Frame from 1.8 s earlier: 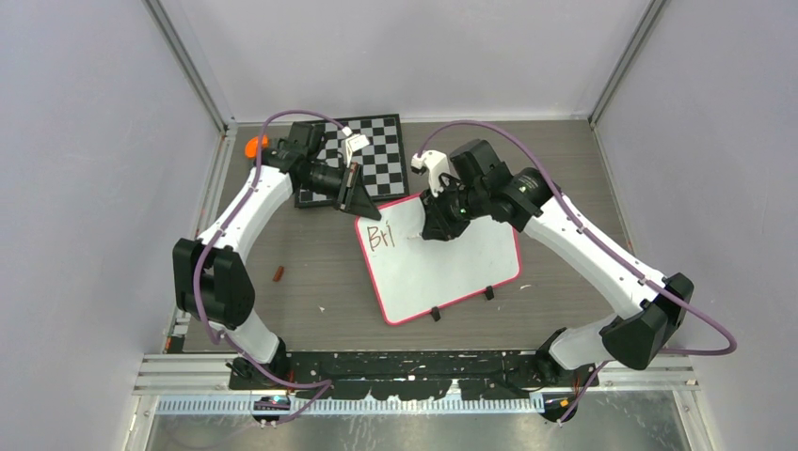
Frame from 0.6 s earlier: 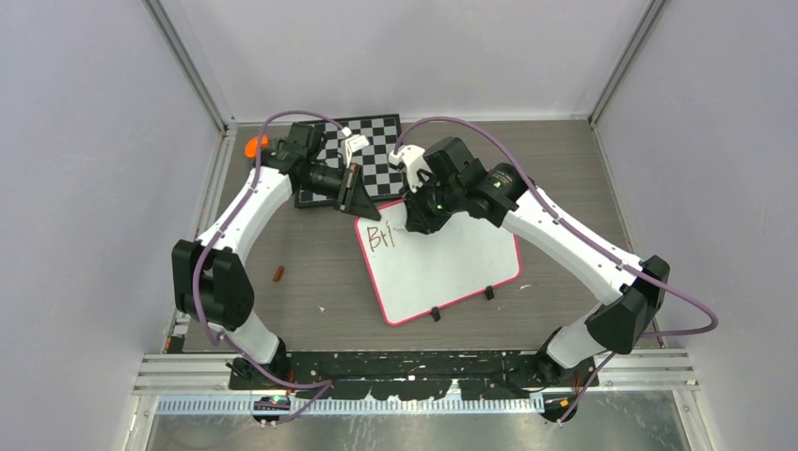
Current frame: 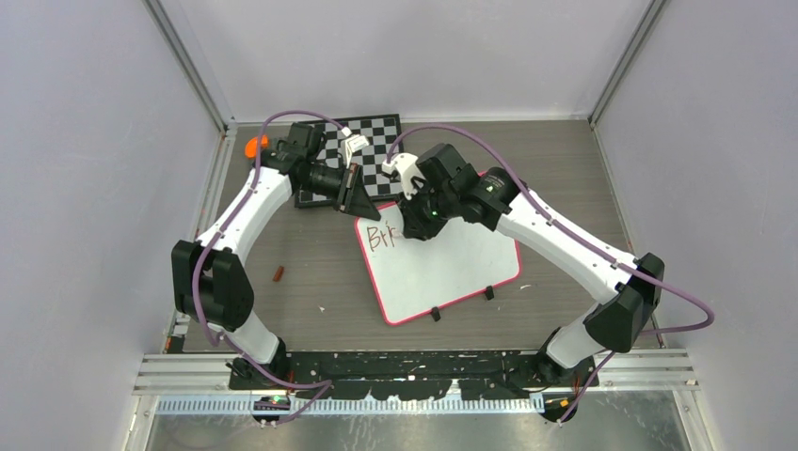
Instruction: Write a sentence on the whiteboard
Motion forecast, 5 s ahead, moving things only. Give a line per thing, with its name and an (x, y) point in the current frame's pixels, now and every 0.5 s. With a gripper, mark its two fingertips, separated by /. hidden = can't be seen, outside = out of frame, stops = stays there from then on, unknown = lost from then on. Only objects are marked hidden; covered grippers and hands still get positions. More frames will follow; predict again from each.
marker pen: (408, 233) (411, 227) (413, 228) (413, 239) (414, 237) (415, 224) (416, 214) (416, 221) (418, 230) (419, 231) (418, 224)
robot's right gripper: (408, 232)/(411, 229) (413, 230)/(415, 228) (412, 222)/(415, 219) (416, 239)/(418, 237) (409, 243)/(411, 240) (417, 217)/(420, 214) (415, 213)/(417, 211) (415, 218)/(418, 216) (419, 231)/(421, 228) (417, 231)/(420, 228) (417, 225)/(419, 222)

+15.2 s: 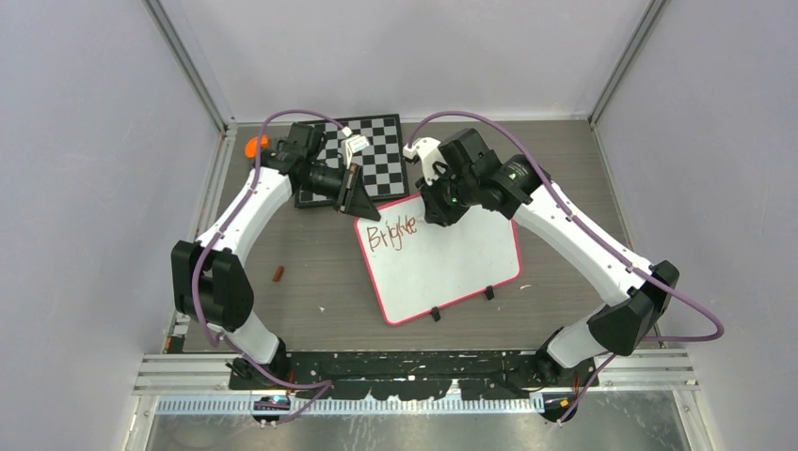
marker pen: (429, 219) (431, 221) (431, 225) (434, 216) (437, 220) (445, 228) (447, 222) (445, 217) (445, 227) (449, 215) (450, 222)
robot's right gripper: (429, 218)/(432, 215) (432, 218)/(435, 216) (432, 226)/(435, 223) (435, 214)/(438, 211) (436, 219)/(438, 216) (445, 228)/(448, 225) (448, 219)/(451, 216) (445, 215)/(448, 212) (445, 226)/(448, 224) (450, 204)/(453, 202) (450, 212)/(453, 210)

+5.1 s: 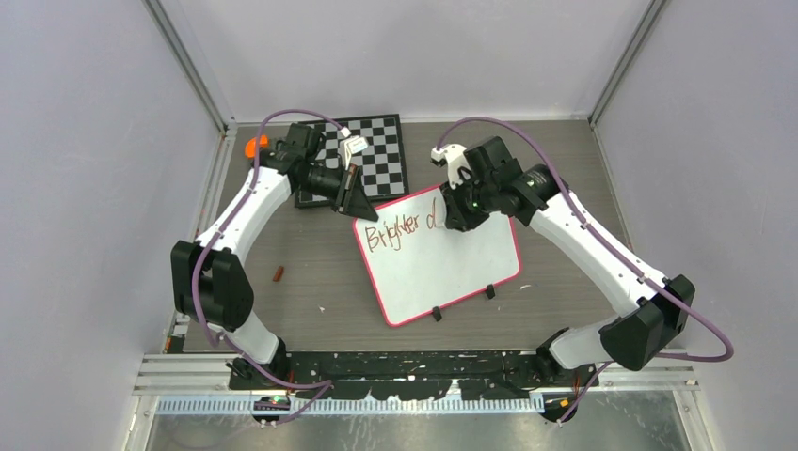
marker pen: (450, 224) (454, 221) (454, 216) (454, 218) (456, 219) (456, 217) (456, 216) (460, 217) (462, 209) (463, 217) (459, 230)
robot's right gripper: (450, 223)/(453, 221) (453, 218)/(456, 215) (453, 214)/(456, 211) (453, 220)/(456, 218) (456, 216)/(459, 213) (457, 219)/(460, 217) (457, 214)/(460, 211) (461, 216)/(465, 214) (462, 204)/(466, 202) (463, 216)/(466, 214) (459, 231)/(462, 228)

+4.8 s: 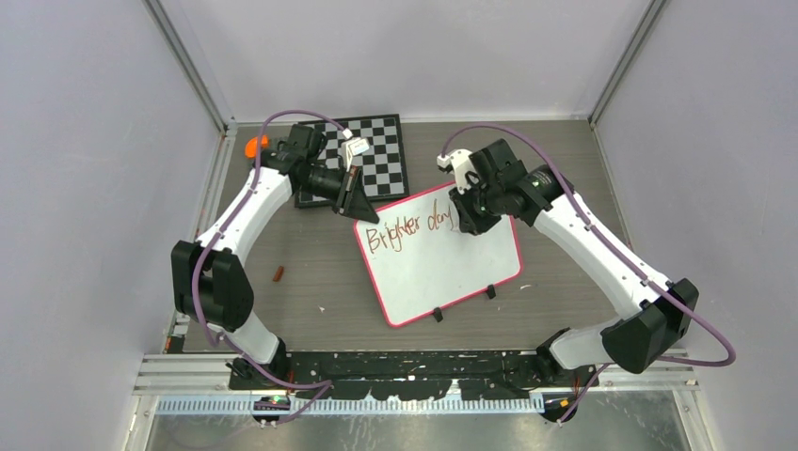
marker pen: (464, 228) (458, 228) (468, 218) (472, 210) (470, 210) (471, 218) (475, 219) (484, 211) (483, 207) (482, 212) (480, 216)
robot's right gripper: (464, 228)/(467, 226) (452, 230)/(454, 227) (475, 215)/(478, 213) (471, 209)/(475, 207) (468, 209)/(471, 207) (472, 216)/(475, 214) (468, 223)/(471, 221) (485, 210)/(488, 208) (482, 205)/(486, 203) (480, 203)/(483, 201) (480, 216)/(484, 215)

